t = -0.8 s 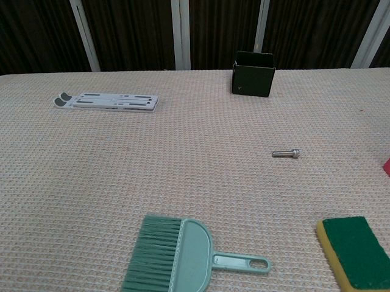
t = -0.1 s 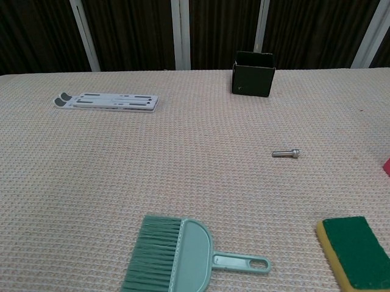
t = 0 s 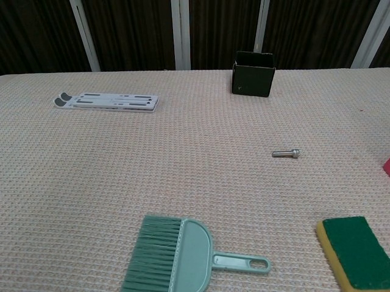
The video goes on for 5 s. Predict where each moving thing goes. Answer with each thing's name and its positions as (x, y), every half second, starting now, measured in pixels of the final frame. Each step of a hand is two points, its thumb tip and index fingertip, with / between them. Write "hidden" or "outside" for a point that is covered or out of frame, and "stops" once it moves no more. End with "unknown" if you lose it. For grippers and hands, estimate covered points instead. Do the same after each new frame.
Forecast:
five-fingered robot hand: outside outside (340, 127)/(323, 91) (287, 132)/(282, 115) (282, 142)/(279, 130) (281, 152)/(279, 140) (279, 155)/(279, 146) (277, 158)/(278, 150) (275, 158)/(276, 151) (274, 158)/(276, 150) (272, 153)/(274, 146)

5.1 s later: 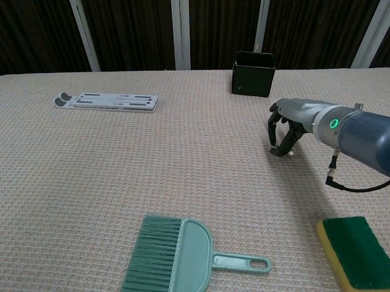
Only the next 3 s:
silver bolt: (283, 150) (280, 143) (283, 139) (286, 139) (289, 140) stops
five-fingered robot hand: (271, 151)/(273, 144) (274, 141)/(277, 133) (280, 136)/(283, 128) (284, 135)/(286, 128) (288, 134)/(289, 128) (291, 137)/(286, 122) (318, 115)/(307, 77)

